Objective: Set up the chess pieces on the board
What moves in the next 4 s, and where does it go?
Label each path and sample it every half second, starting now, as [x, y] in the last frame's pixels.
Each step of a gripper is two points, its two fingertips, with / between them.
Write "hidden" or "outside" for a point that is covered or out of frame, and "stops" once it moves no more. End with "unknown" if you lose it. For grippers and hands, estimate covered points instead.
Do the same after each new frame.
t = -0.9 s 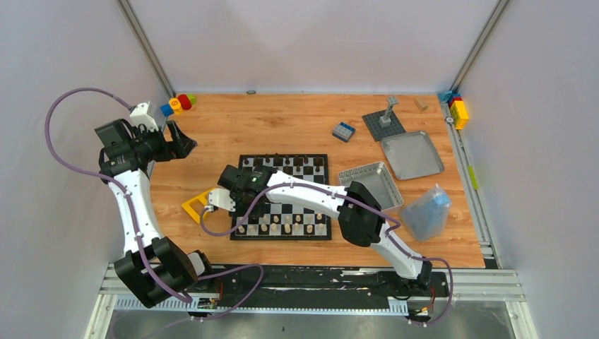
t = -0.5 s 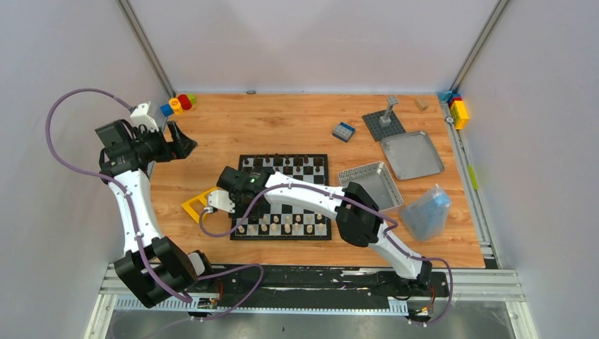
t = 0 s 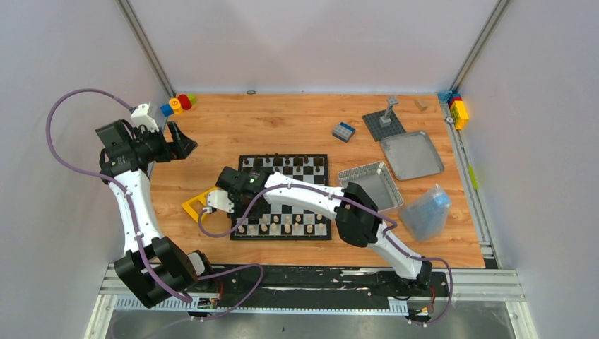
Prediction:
robot's left gripper: [173, 145]/[195, 143] [173, 145]/[195, 143] [173, 145]/[195, 143] [174, 145]/[195, 143] [174, 146]/[196, 143] [176, 143]/[197, 142] [174, 134]/[197, 135] [193, 123]/[217, 128] [193, 127]/[218, 132]
robot's right gripper: [255, 217]/[255, 214] [255, 218]/[255, 215] [255, 218]/[255, 215] [255, 219]/[255, 212] [254, 218]/[254, 209] [267, 174]/[271, 161] [334, 128]/[351, 114] [385, 118]/[411, 113] [396, 127]/[421, 125]

